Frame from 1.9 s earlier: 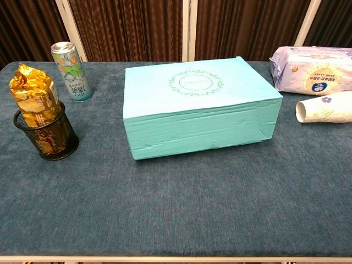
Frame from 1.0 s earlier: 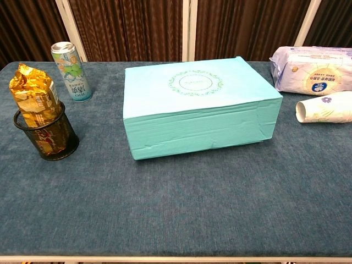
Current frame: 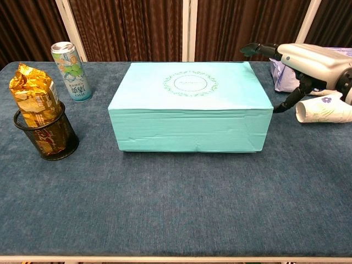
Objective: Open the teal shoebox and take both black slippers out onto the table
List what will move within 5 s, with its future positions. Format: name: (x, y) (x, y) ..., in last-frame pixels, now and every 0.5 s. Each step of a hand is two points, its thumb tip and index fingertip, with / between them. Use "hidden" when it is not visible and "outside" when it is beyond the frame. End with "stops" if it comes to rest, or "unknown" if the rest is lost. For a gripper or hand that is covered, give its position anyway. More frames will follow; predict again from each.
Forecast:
teal shoebox: (190, 107) (188, 109) (188, 109) (186, 110) (178, 109) (179, 104) (190, 91) (190, 93) (189, 101) stops
right robot hand: (274, 111)/(241, 52) (266, 145)/(233, 81) (275, 114)/(245, 59) (262, 106)/(234, 61) (255, 105)/(230, 77) (258, 88)/(244, 72) (263, 45)/(272, 55) (260, 17)/(274, 21) (269, 10)/(283, 0) (251, 46)/(262, 10) (233, 96)/(215, 62)

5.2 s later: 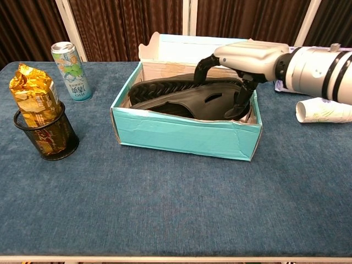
teal shoebox: (189, 102) (189, 102) (189, 102) (189, 102) (188, 102) (191, 95) (190, 100) (185, 116) (185, 117) (185, 117) (186, 104)
black slipper: (191, 104) (191, 104) (190, 106) (190, 109) (186, 108) (186, 81) (186, 51) (179, 28) (145, 125) (128, 173) (143, 169)
black slipper: (186, 92) (186, 92) (186, 92) (185, 92) (185, 92) (185, 76) (185, 82) (183, 109) (183, 111) (183, 111) (183, 96)
right robot hand: (225, 116)/(197, 83) (213, 118)/(186, 90) (210, 119)/(185, 91) (212, 121)/(188, 93) (209, 122)/(186, 91) (213, 96)/(190, 64) (217, 68)/(201, 32) (213, 49)/(211, 5) (200, 144)/(182, 85) (190, 187)/(165, 129) (183, 180)/(159, 137)

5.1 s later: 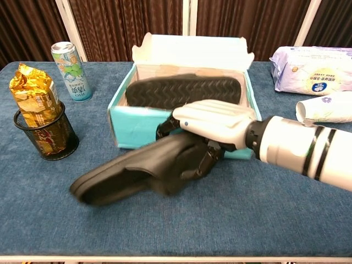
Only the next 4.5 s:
teal shoebox: (186, 101) (186, 94) stops
black slipper: (147, 167) (150, 147) stops
black slipper: (183, 93) (183, 90) (183, 90) (183, 90) (181, 91) (180, 91) (183, 92) (181, 76) (213, 45) (267, 75)
right robot hand: (181, 176)/(158, 137) (196, 155)/(167, 85) (201, 89)/(178, 47) (180, 92)/(157, 64) (175, 98)/(158, 77) (179, 102)/(155, 75) (176, 101)/(154, 78) (173, 80)/(155, 57) (204, 41)/(192, 18) (263, 74)/(246, 46)

